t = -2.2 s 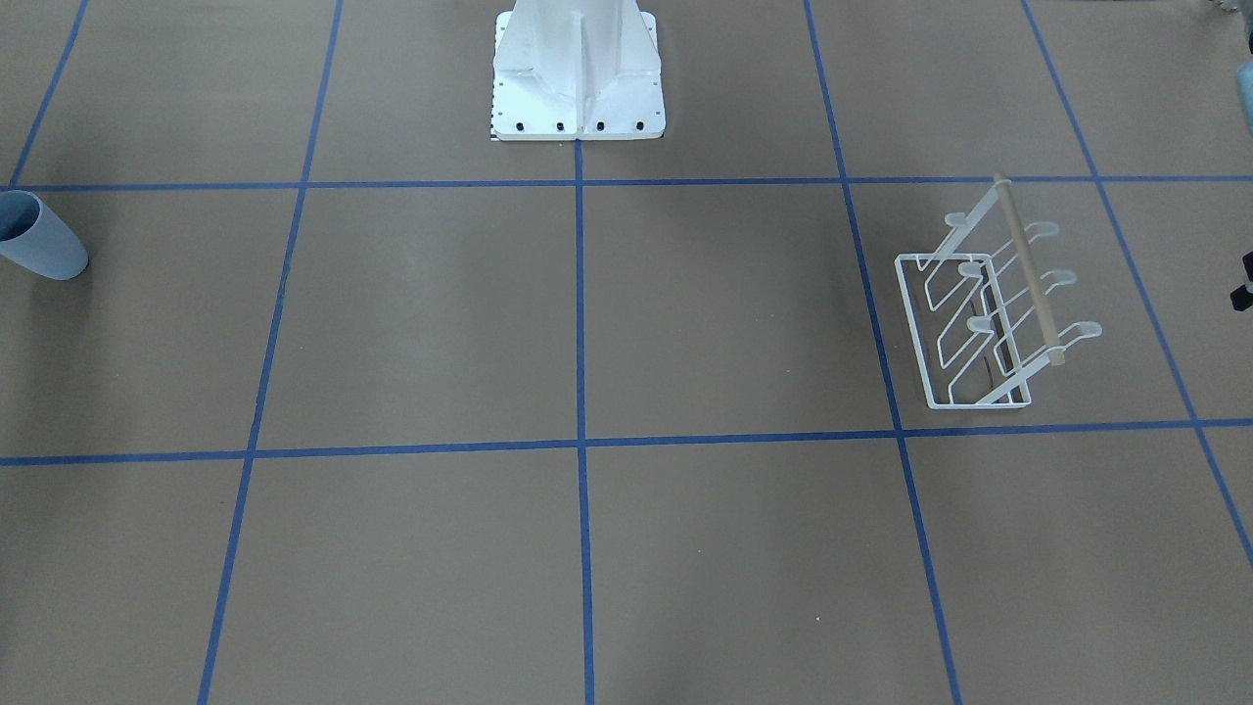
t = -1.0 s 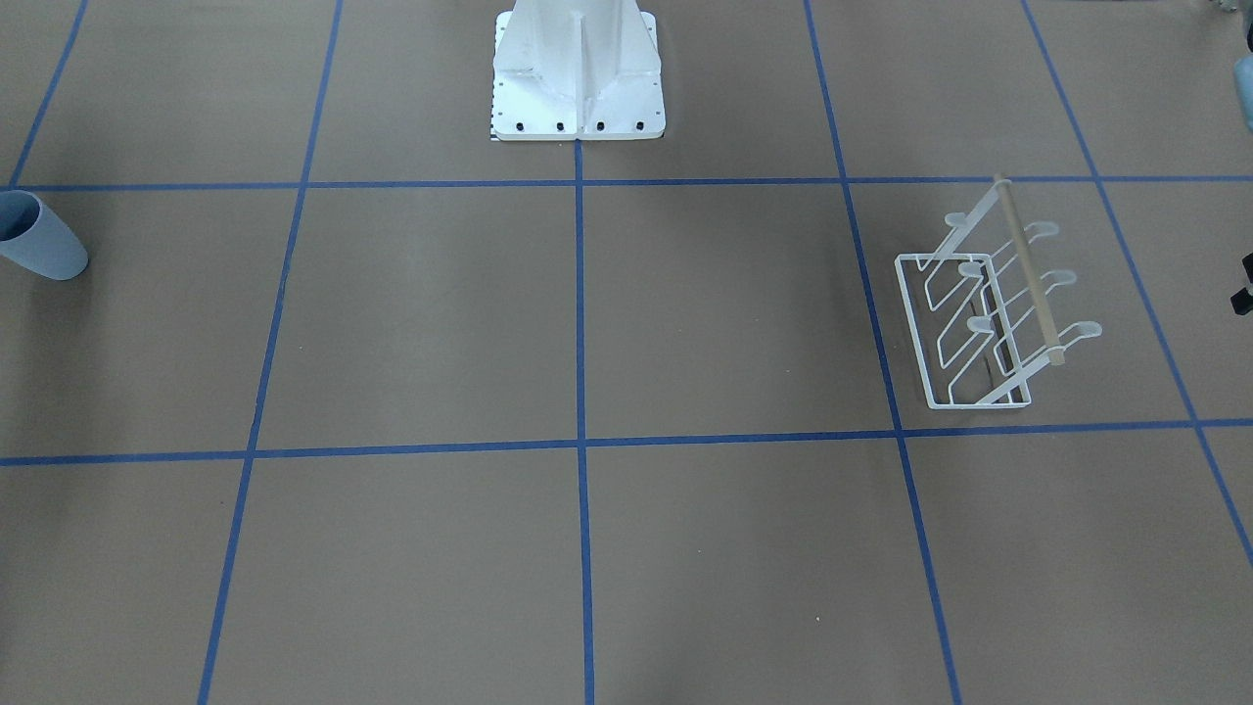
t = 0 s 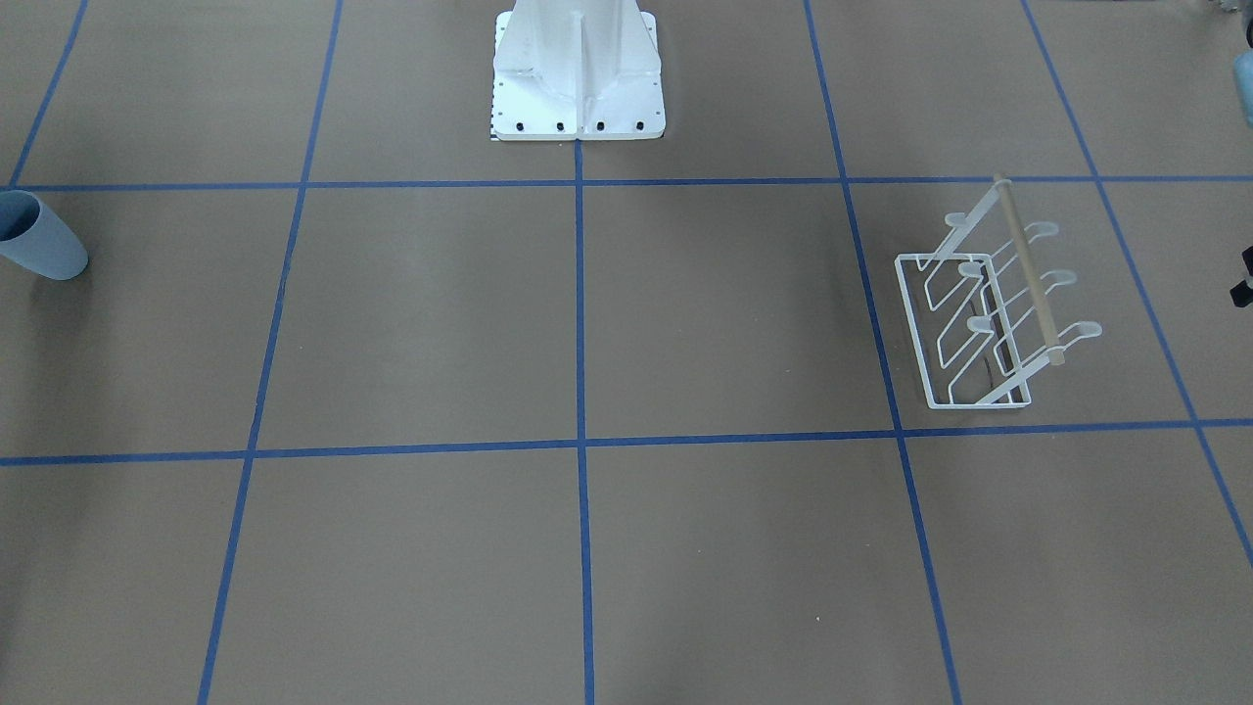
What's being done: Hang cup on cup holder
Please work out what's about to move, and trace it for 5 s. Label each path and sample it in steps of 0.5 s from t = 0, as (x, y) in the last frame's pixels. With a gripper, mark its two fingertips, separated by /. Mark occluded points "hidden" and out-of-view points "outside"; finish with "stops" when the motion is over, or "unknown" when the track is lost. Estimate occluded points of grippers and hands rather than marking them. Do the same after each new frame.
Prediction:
light blue cup: (37, 235) (37, 235) (37, 235) (37, 235) (37, 235) (37, 235) (37, 235) (32, 230) (32, 250) (33, 275) (33, 300)
robot's left gripper: outside/(1241, 301) outside/(1241, 299) outside/(1240, 297) outside/(1237, 289) outside/(1236, 285) outside/(1236, 284) outside/(1236, 284) outside/(1235, 284) outside/(1231, 286) (1216, 326)/(1141, 316) (1115, 355)/(1043, 347)
robot's right gripper: outside outside outside outside outside outside (0, 234)/outside outside outside outside outside

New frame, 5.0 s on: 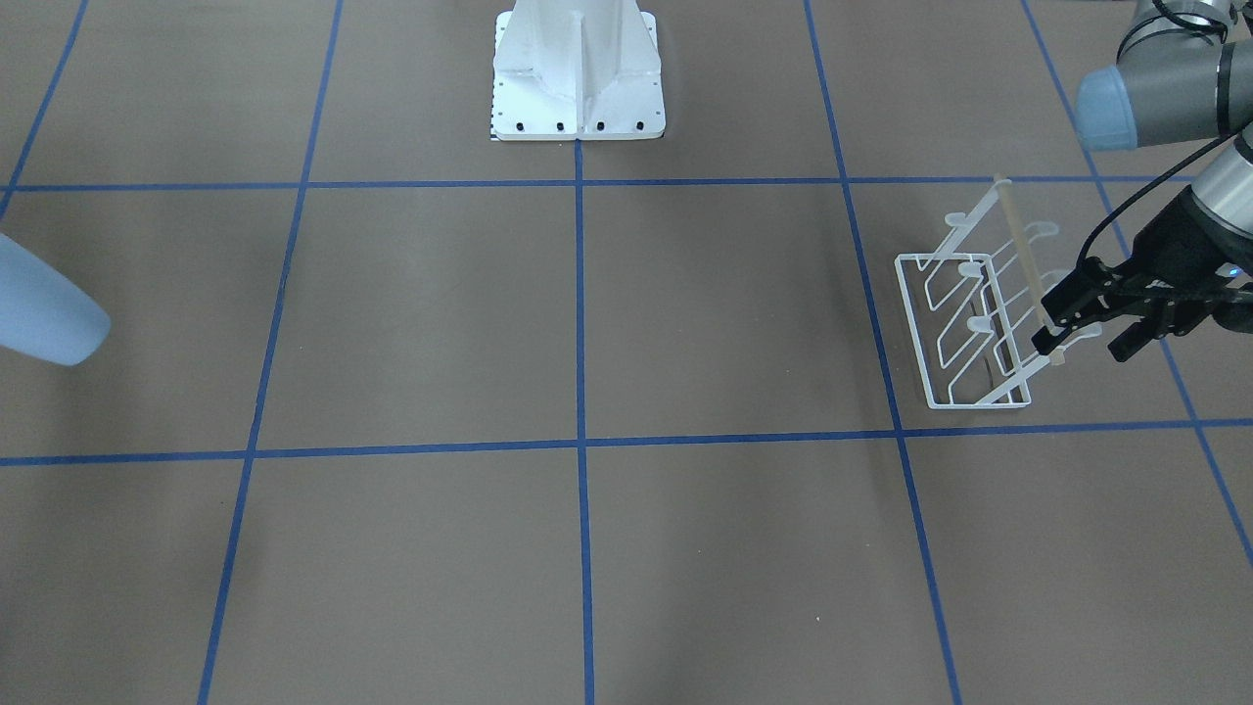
light blue cup: (33, 302) (64, 380) (196, 357) (325, 291) (445, 214) (529, 157) (561, 127) (590, 99) (602, 89) (608, 90) (612, 92)
robot's left gripper: (1113, 356)/(1041, 348) (1096, 368)/(1023, 360) (1027, 376)/(960, 370) (926, 354)/(879, 334) (813, 298)/(792, 269) (722, 224)/(727, 191) (687, 175)/(694, 136) (668, 148)/(678, 107) (651, 139)/(659, 99) (645, 129)/(654, 88) (637, 116)/(645, 84)
robot's right gripper: outside outside (166, 376)/(164, 377) (319, 307)/(317, 308) (448, 229)/(447, 231) (513, 165)/(512, 167) (546, 125)/(546, 127) (572, 116)/(572, 118) (585, 106)/(585, 107) (589, 109)/(589, 111) (596, 107)/(595, 113)

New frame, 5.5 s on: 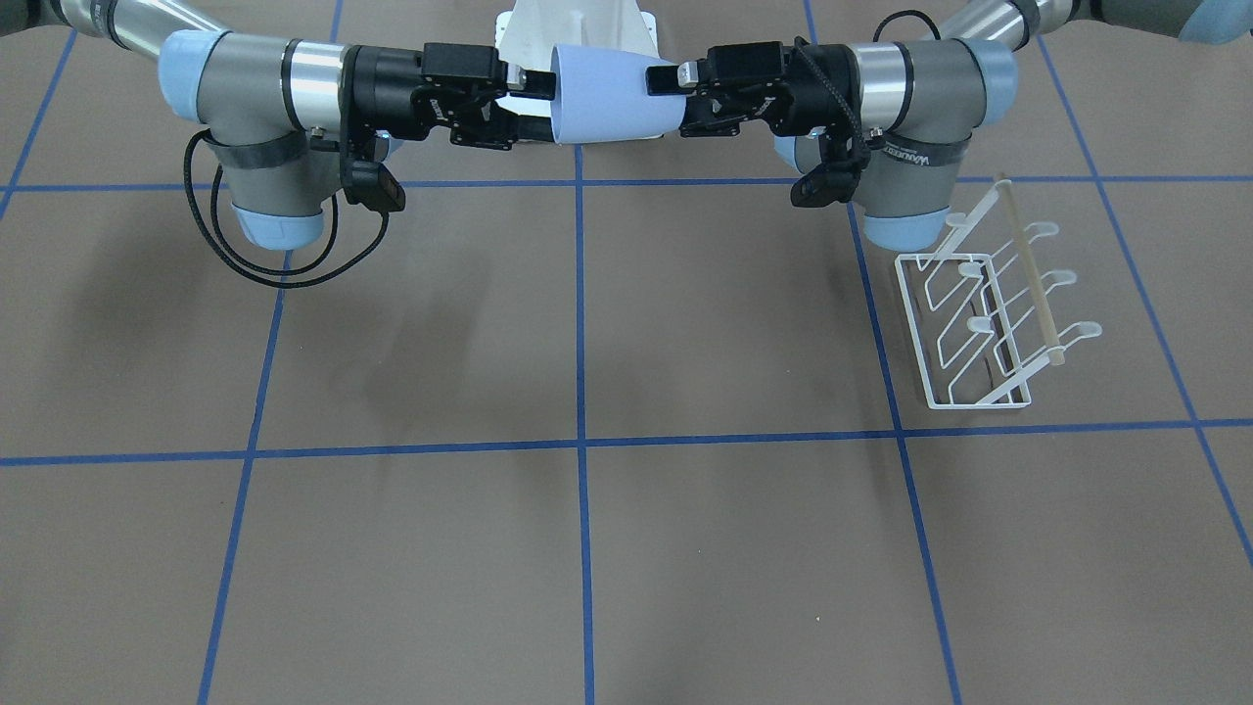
light blue cup: (617, 94) (745, 172) (873, 251) (1001, 326) (1130, 380) (1121, 360) (1108, 338) (1051, 312) (1023, 303) (1005, 304) (1000, 321)
robot's left gripper: (638, 114)/(648, 83) (684, 135)/(700, 98) (853, 231)/(881, 194) (1021, 313)/(1030, 288) (1159, 358)/(1141, 343) outside/(1238, 404) (1200, 322)/(1130, 322) (1108, 287)/(1042, 291) (1071, 279)/(1005, 283) (1054, 287)/(990, 291) (1052, 314)/(990, 318)
robot's right gripper: (561, 92)/(562, 129) (471, 108)/(479, 158) (348, 170)/(351, 229) (206, 259)/(196, 314) (96, 341)/(59, 383) outside outside outside outside stops

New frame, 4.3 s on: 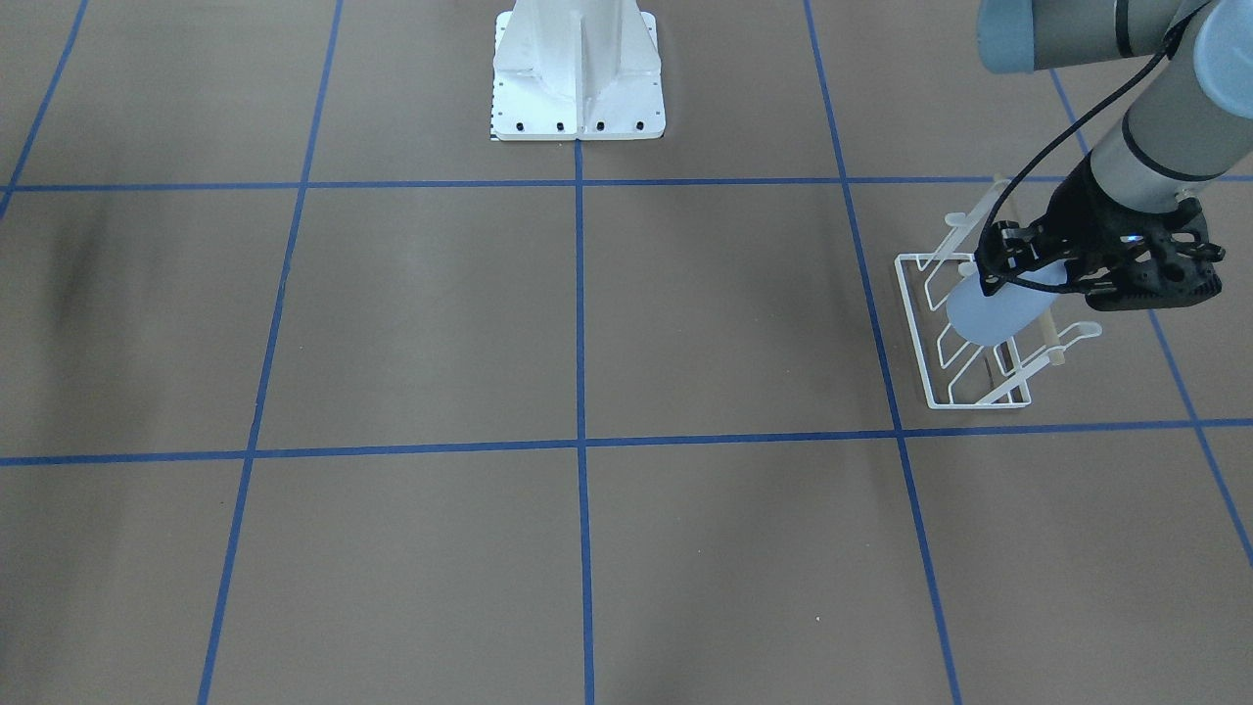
light blue cup: (1006, 298) (1002, 315) (993, 327) (974, 327) (961, 335) (950, 343) stops
robot's left gripper: (1056, 284)/(991, 287) (1053, 301)/(990, 305) (1038, 319)/(977, 322) (1020, 315)/(960, 317) (1027, 310)/(948, 311) (1027, 297)/(947, 293) (1140, 336)/(1051, 324) outside/(1205, 319) outside/(1224, 290) outside/(1242, 284) outside

